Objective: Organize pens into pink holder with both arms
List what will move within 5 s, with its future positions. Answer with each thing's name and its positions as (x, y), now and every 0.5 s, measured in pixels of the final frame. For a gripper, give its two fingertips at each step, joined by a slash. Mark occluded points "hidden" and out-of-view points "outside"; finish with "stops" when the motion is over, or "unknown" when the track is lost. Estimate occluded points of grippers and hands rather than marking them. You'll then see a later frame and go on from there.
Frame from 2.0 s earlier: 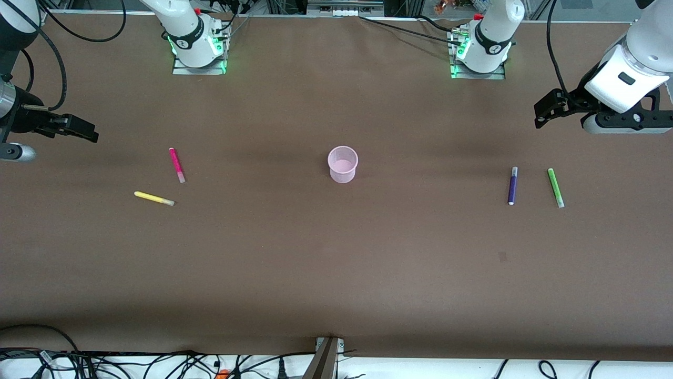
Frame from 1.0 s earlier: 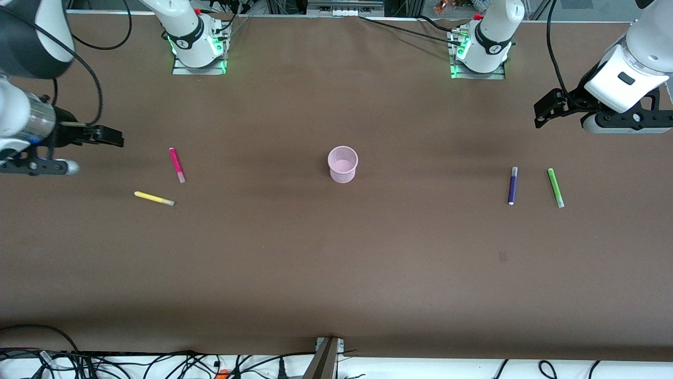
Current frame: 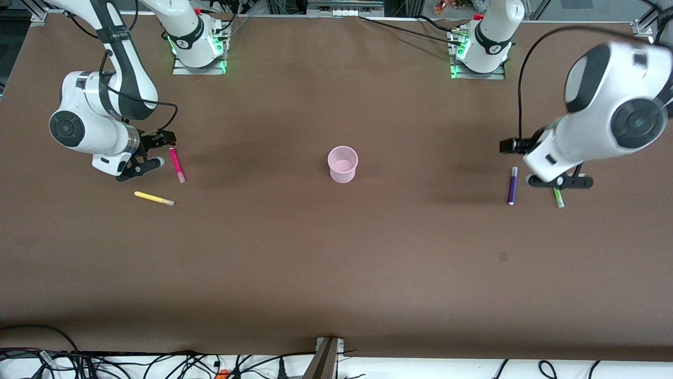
pink pen: (177, 165) (177, 165) (177, 165) (184, 167) (192, 169) (210, 164) (243, 152) (277, 141) (312, 131) (323, 134) (327, 146)
purple pen: (512, 185) hidden hidden hidden hidden (506, 182) (505, 188) (497, 192) (487, 196) (470, 194) (465, 195)
robot's left gripper: (504, 148)/(540, 149) (493, 181)/(525, 185) (493, 186)/(520, 193) (499, 190)/(511, 193) (501, 188)/(506, 190) (498, 184)/(503, 186) (494, 190)/(498, 194) (490, 195)/(493, 201) (473, 194)/(475, 200) (452, 189)/(453, 195) (447, 190)/(448, 196)
robot's right gripper: (146, 153)/(172, 143) (156, 154)/(178, 146) (167, 158)/(180, 153) (167, 158)/(171, 156) (177, 166)/(181, 163) (185, 152)/(190, 149) (219, 136)/(225, 133) (279, 135)/(283, 132) (297, 124)/(299, 121) (309, 128)/(310, 125) (313, 141)/(313, 138)

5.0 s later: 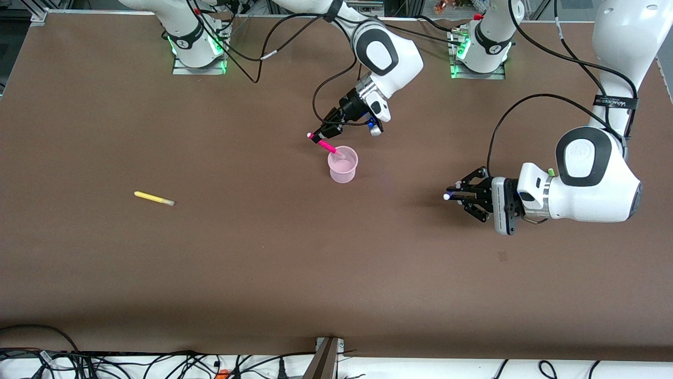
pink pen: (327, 146) (331, 150) (335, 155) (340, 165) stops
purple pen: (465, 195) (465, 195) (465, 195) (465, 194) (447, 192) (428, 190) (375, 176) (347, 169) stops
robot's left gripper: (447, 190)/(448, 196) (447, 190)/(447, 196) (447, 189)/(448, 195) (447, 187)/(447, 194) (441, 185)/(442, 191) (413, 182)/(414, 189) (362, 172)/(363, 178) (334, 162)/(336, 168) (324, 157)/(326, 163) (322, 153)/(328, 170) (346, 149)/(357, 179)
robot's right gripper: (313, 141)/(313, 138) (320, 141)/(319, 138) (322, 149)/(322, 147) (323, 152)/(322, 146) (319, 155)/(319, 139) (216, 164)/(245, 142) (78, 179)/(119, 167) (92, 167)/(128, 164) (79, 151)/(115, 150) (65, 149)/(102, 149) (58, 147)/(95, 147)

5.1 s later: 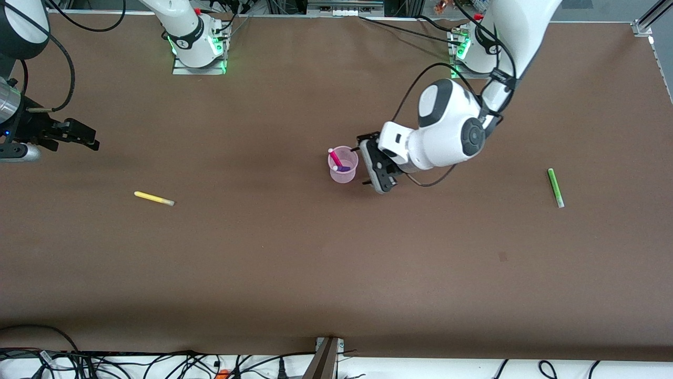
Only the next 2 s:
robot's left gripper: (353, 151)/(364, 180) (409, 146)/(429, 172) (485, 143)/(521, 159) (545, 137)/(587, 139) (544, 137)/(584, 137)
robot's right gripper: (58, 147)/(96, 147) (52, 145)/(91, 146) (45, 137)/(84, 141) stops

